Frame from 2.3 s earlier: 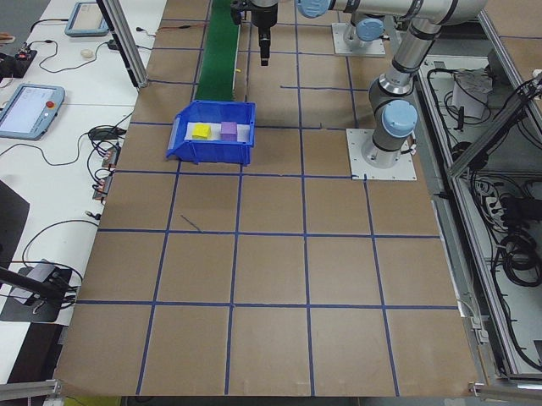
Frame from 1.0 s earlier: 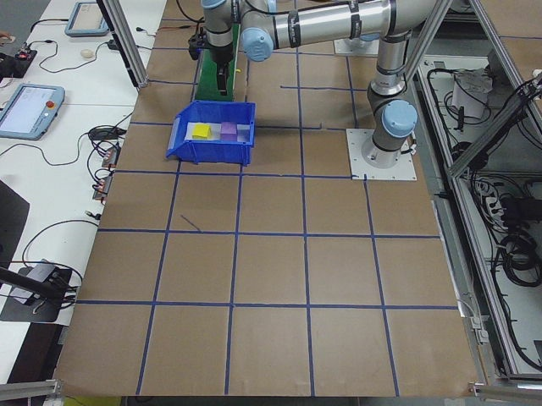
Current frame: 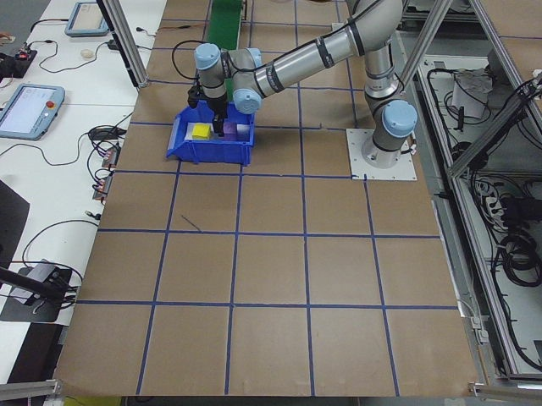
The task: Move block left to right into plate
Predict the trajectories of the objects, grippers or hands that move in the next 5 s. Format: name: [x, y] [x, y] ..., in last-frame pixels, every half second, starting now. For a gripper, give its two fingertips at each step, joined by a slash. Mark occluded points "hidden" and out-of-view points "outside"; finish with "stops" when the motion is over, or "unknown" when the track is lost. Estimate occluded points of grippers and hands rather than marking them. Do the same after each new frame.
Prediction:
purple block: [229, 131] [228, 131] [224, 127] [217, 113] [215, 105] [214, 97] [213, 89] [213, 83] hidden hidden hidden
robot's left gripper: [221, 133]/[224, 117] [227, 135]/[228, 129] [223, 129]/[224, 124] [211, 107]/[212, 101] [207, 83]/[209, 77] [210, 84]/[212, 75] [210, 91]/[213, 76] [200, 79]/[204, 64] [190, 109]/[195, 92] [194, 127]/[199, 110] [199, 135]/[203, 119]
robot's right gripper: outside outside outside outside outside outside [228, 3]/outside [211, 19]/[214, 14] [209, 29]/[213, 27] [208, 35]/[213, 32] [211, 40]/[218, 38]

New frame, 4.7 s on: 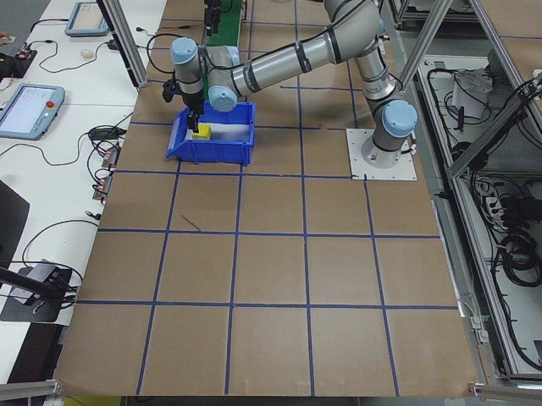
purple block: hidden hidden [216, 62] hidden hidden [219, 47] hidden hidden hidden hidden hidden
yellow block: [202, 132] [202, 132] [202, 130] [202, 122] [205, 108] [211, 90] [214, 80] [214, 82] [212, 88] [212, 84] [212, 80]
robot's left gripper: [196, 131]/[201, 114] [199, 137]/[203, 123] [201, 138]/[203, 131] [199, 130]/[201, 122] [205, 112]/[206, 104] [211, 95]/[211, 88] [215, 83]/[216, 76] [211, 85]/[212, 77] [210, 93]/[213, 79] [210, 79]/[213, 64] [230, 60]/[232, 45]
robot's right gripper: [209, 37]/[215, 35] [212, 41]/[219, 39] [212, 42]/[219, 40] [213, 43]/[220, 41] [213, 44]/[221, 42] [213, 45]/[221, 42] [216, 51]/[219, 49] [213, 30]/[213, 26] outside outside outside

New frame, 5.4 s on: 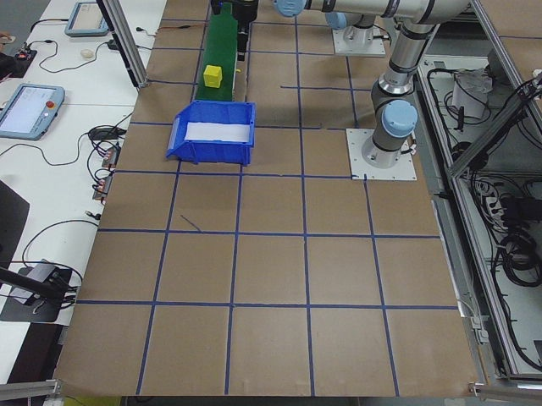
yellow block: [213, 76] [213, 71] [214, 66] [215, 61] [216, 56] [216, 51] [217, 47] [218, 42] [219, 38] [219, 34] [220, 30]
robot's right gripper: outside outside outside outside [252, 0]/outside [252, 1]/outside [248, 2]/outside [227, 7]/outside [214, 16]/[216, 9] [214, 23]/[217, 18] [215, 25]/[219, 20]

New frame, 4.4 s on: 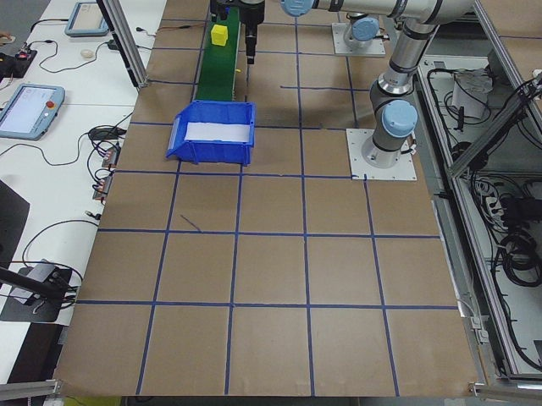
robot's right gripper: [214, 22]/[217, 17] [214, 25]/[219, 19] [218, 30]/[220, 27] [220, 23]/[220, 20] outside outside outside outside outside outside outside

